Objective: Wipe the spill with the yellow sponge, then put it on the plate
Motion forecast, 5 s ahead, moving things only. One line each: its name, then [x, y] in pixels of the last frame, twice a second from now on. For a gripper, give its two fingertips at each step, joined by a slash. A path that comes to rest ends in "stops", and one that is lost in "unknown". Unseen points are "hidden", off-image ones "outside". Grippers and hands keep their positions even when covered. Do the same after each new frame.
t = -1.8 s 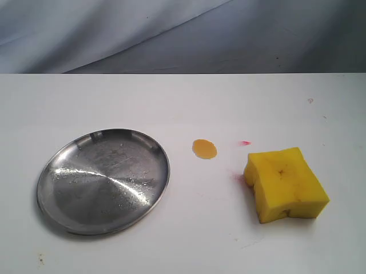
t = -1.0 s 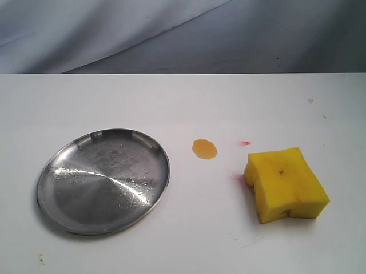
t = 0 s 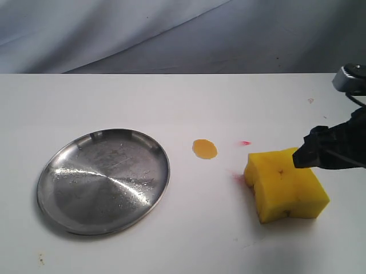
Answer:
yellow sponge: [285, 184] [284, 185] [283, 186] [241, 139] [207, 127] [207, 143] [215, 158] [203, 151] [237, 146] [231, 165] [196, 153]
robot's right gripper: [298, 161]/[335, 161] [285, 179]/[322, 180] [288, 186]/[293, 187] [241, 134]/[245, 134] [206, 124]/[210, 124] [234, 140]/[238, 139] [233, 160]/[237, 158] [202, 147]/[206, 145] [241, 138]/[244, 136] [244, 167]/[247, 165] [196, 153]/[199, 152]

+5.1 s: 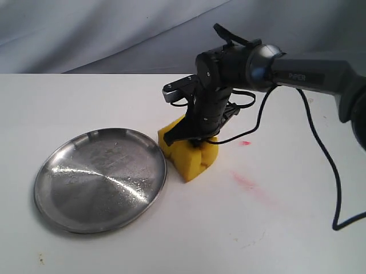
yellow sponge: [189, 148] [236, 139] [240, 140] [245, 142] [226, 139] [173, 129] [129, 126] [125, 151] [122, 164] stops
robot's right gripper: [194, 147]/[197, 145] [239, 138]/[242, 137] [255, 164]/[258, 162] [220, 156]/[223, 155] [271, 147]/[274, 146] [221, 148]/[224, 147] [123, 122]/[127, 121] [102, 147]/[129, 142] [145, 137]/[145, 137] [194, 157]/[194, 157] [236, 174]/[236, 174]

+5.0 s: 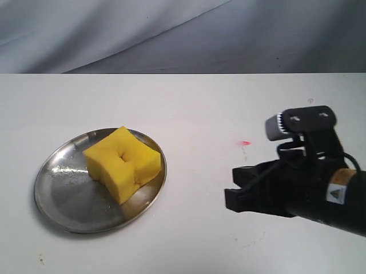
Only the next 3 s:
robot's right gripper: [236, 174]/[236, 174] [351, 176]/[351, 176] outside outside outside stops

